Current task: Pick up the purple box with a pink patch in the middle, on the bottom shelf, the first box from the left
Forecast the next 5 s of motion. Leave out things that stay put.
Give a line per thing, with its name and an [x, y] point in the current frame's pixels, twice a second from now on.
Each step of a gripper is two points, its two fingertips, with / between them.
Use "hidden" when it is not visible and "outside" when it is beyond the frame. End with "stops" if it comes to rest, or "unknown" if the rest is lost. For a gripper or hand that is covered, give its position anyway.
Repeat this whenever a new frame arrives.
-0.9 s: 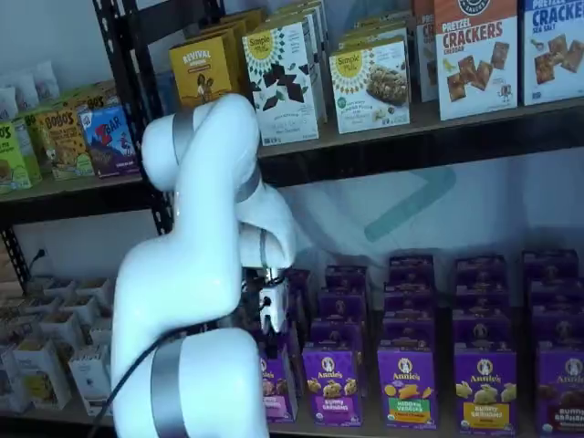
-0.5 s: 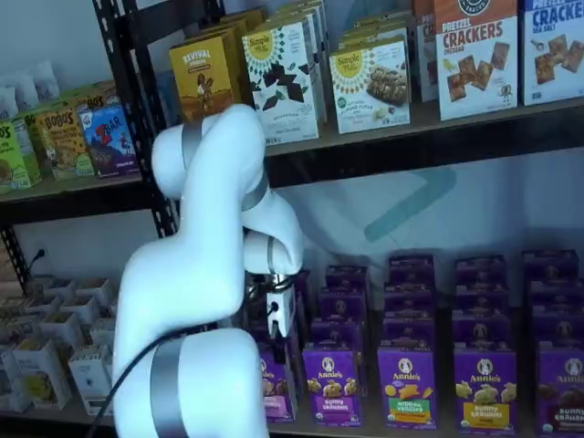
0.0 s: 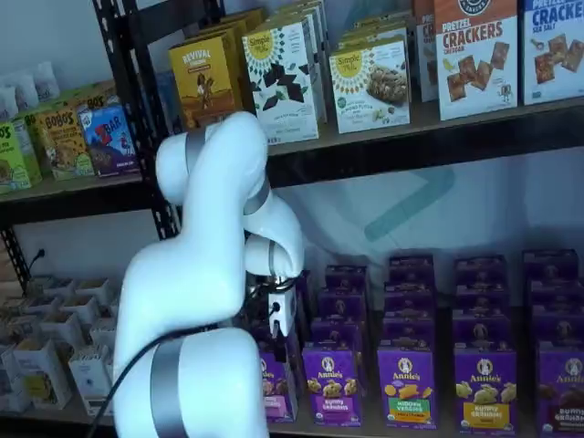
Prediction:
gripper: [281, 358]/[290, 332] [279, 356]/[288, 331] [274, 356]/[283, 332] [270, 360]/[279, 336] [269, 365]/[278, 340] [267, 369]/[277, 344] [268, 372]/[277, 346] [268, 373]/[277, 347] [269, 371]/[276, 350] stops

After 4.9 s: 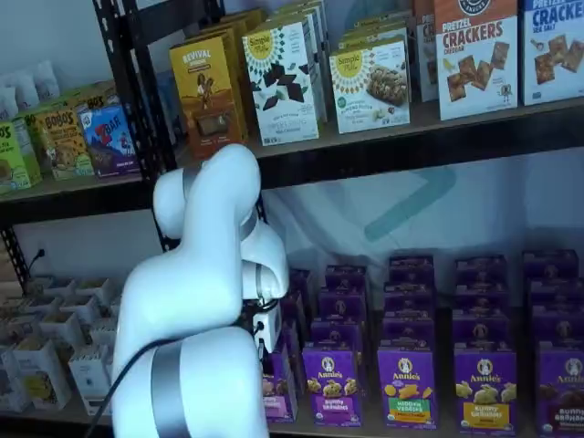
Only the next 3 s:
purple box with pink patch: [272, 381] [272, 381] [272, 381] [272, 382] [270, 385] [269, 394] [269, 401]
gripper: [270, 369]/[275, 354] [270, 368]/[274, 356] [271, 367]/[275, 356] [270, 367]/[274, 355] [269, 368]/[273, 357] [269, 377]/[273, 364] [269, 389]/[273, 375]

